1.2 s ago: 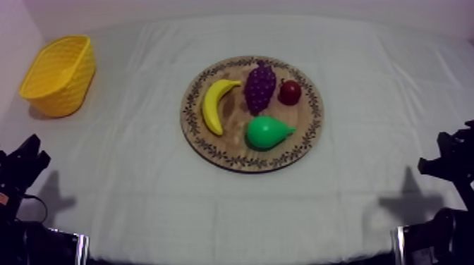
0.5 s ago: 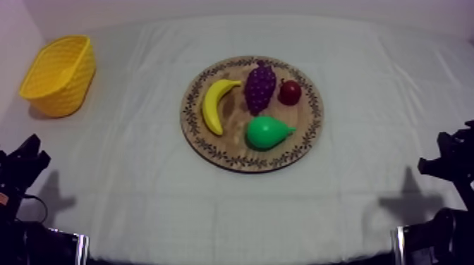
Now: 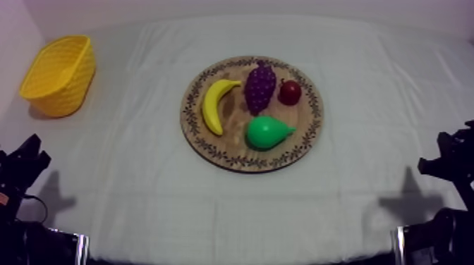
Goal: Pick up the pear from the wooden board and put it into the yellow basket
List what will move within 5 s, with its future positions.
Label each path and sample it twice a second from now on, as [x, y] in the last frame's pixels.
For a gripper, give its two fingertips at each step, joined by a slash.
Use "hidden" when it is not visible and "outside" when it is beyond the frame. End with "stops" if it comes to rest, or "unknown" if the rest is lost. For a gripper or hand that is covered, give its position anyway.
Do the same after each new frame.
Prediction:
robot's left gripper: [37, 140]/[37, 140] [35, 140]/[35, 140] [34, 141]/[34, 141] [28, 128]/[28, 128] [10, 56]/[10, 56] outside [156, 9]/[156, 9] [228, 65]/[228, 65] [251, 76]/[271, 113] [252, 87]/[279, 141] [255, 110]/[278, 157]

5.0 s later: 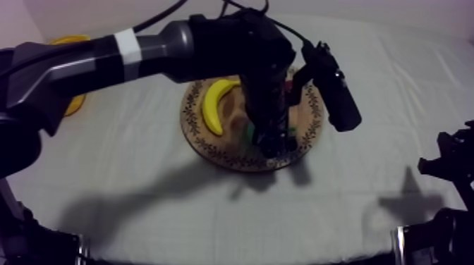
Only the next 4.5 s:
green pear: [269, 132] [269, 133] [265, 129] [244, 110] hidden hidden [50, 45] [60, 54] [69, 62] [75, 67]
robot's left gripper: [255, 110]/[278, 157] [258, 117]/[278, 161] [259, 126]/[273, 154] [224, 77]/[248, 103] outside [45, 17]/[70, 14] [42, 50]/[65, 46] [28, 46]/[61, 40] [13, 29]/[38, 20] [1, 66]/[3, 65]

